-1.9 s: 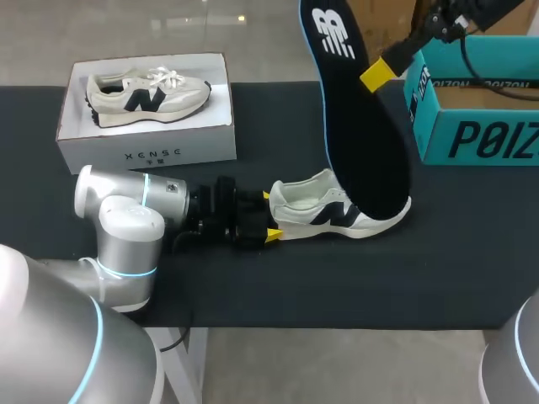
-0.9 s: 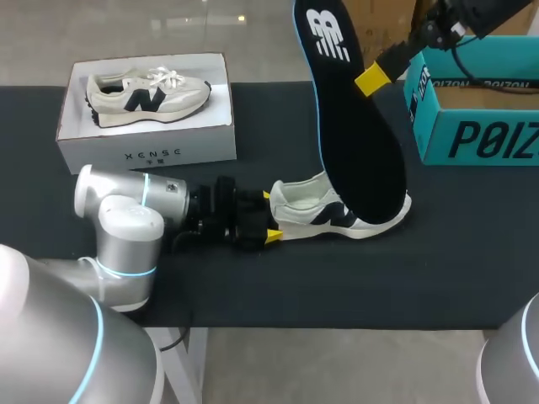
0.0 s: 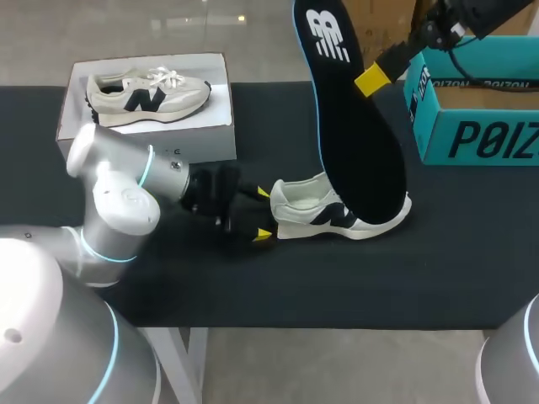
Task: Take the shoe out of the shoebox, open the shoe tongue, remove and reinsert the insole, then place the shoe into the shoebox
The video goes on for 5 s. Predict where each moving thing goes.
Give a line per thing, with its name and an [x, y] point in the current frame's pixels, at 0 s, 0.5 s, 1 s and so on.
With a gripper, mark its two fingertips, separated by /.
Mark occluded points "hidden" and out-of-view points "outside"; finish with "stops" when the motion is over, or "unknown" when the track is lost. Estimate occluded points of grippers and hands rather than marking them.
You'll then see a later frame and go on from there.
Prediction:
black and blue insole: [349, 109] [349, 109] [349, 109] [352, 109] [359, 105] [370, 93] stops
robot's left gripper: [268, 203]/[269, 235] [262, 188]/[258, 224] [255, 173]/[248, 208] [263, 167]/[256, 202] [264, 166]/[257, 202] [265, 166]/[258, 202] [271, 157]/[263, 194] [294, 141]/[288, 177] [315, 157]/[311, 191] [318, 158]/[314, 192] [317, 160]/[314, 194]
robot's right gripper: [361, 91]/[361, 90] [361, 90]/[361, 90] [361, 90]/[361, 90] [362, 91]/[362, 91] [386, 87]/[386, 87] [380, 72]/[381, 71] [378, 69]/[379, 69] stops

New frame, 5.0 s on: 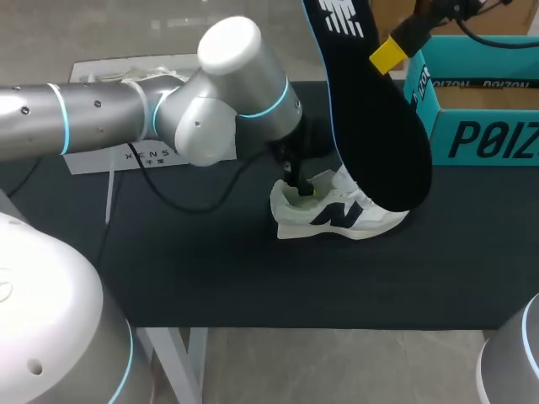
white sneaker: [339, 206] [338, 206] [338, 200] [338, 186] [343, 184] [354, 200] [357, 210] [359, 218] stops
robot's left gripper: [317, 160]/[314, 194] [320, 170]/[318, 192] [323, 185]/[323, 186] [330, 169]/[329, 170] [345, 147]/[344, 148] [360, 172]/[358, 173] [366, 183]/[365, 183] [373, 201]/[371, 201] [384, 203]/[369, 201] [405, 168]/[363, 172] [382, 114]/[341, 131]

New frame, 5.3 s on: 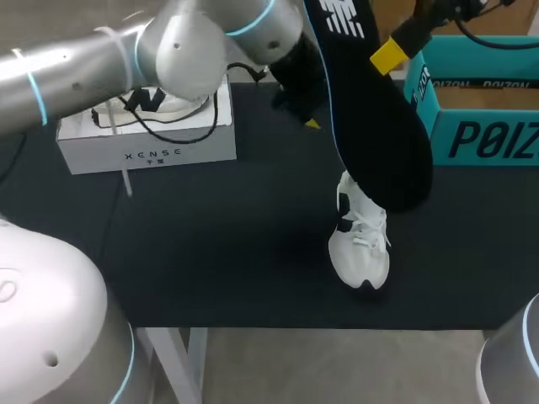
black and blue insole: [367, 91] [367, 91] [367, 91] [367, 91] [367, 91] [367, 91] [367, 91] [367, 91] [391, 99] [434, 114] [416, 113]
robot's left gripper: [358, 98]/[321, 123] [344, 100]/[314, 132] [346, 74]/[321, 106] [338, 81]/[321, 105] [333, 82]/[328, 112] [320, 77]/[321, 105] [334, 75]/[328, 100] stops
robot's right gripper: [378, 69]/[378, 69] [378, 69]/[378, 69] [378, 69]/[378, 69] [378, 69]/[378, 69] [378, 69]/[378, 69] [378, 69]/[378, 69] [378, 69]/[378, 69] [378, 69]/[378, 69] [406, 68]/[406, 67] [446, 98]/[446, 98] [422, 95]/[422, 95]

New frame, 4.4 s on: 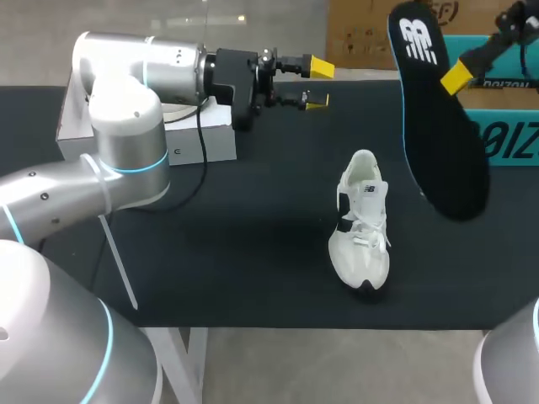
black and blue insole: [437, 114] [420, 114] [403, 113] [385, 105] [371, 95] [364, 91] stops
robot's left gripper: [332, 73]/[327, 99] [333, 73]/[327, 99] [333, 73]/[327, 99] [347, 76]/[342, 100] [351, 83]/[346, 106] [366, 83]/[359, 103] [366, 91]/[363, 98] stops
robot's right gripper: [446, 91]/[446, 91] [426, 99]/[427, 99] [415, 90]/[415, 90] [394, 81]/[395, 81] [382, 69]/[382, 69] [371, 68]/[372, 68] [373, 69]/[374, 69] [371, 70]/[373, 72] [404, 59]/[422, 69] [440, 38]/[469, 42] [423, 42]/[468, 31]

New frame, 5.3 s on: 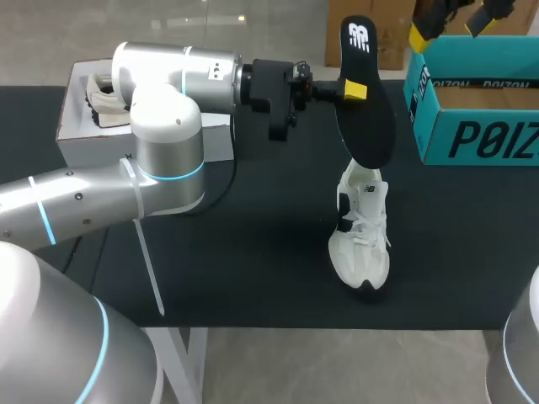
black and blue insole: [365, 94] [365, 94] [364, 90] [362, 86] [361, 82] [364, 75] [365, 61] [360, 53] [358, 54] [352, 61] [348, 60]
robot's left gripper: [365, 94]/[365, 95] [365, 94]/[365, 95] [365, 94]/[365, 95] [368, 78]/[368, 80] [360, 74]/[361, 76] [364, 75]/[364, 78] [363, 55]/[363, 58] [361, 50]/[361, 52] [359, 50]/[360, 51] [355, 53]/[355, 53] [344, 53]/[343, 53]

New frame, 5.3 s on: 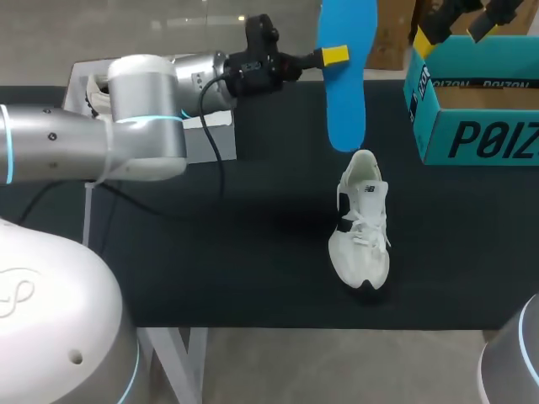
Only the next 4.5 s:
black and blue insole: [346, 60] [350, 51] [350, 51] [350, 51] [350, 51] [350, 51] [351, 50] [352, 46] [354, 40] [355, 34]
robot's left gripper: [347, 54]/[347, 53] [352, 45]/[352, 45] [352, 46]/[352, 45] [352, 45]/[352, 45] [352, 45]/[352, 45] [352, 45]/[352, 45] [352, 45]/[352, 45] [357, 41]/[357, 41] [359, 35]/[359, 36] [360, 34]/[360, 36]

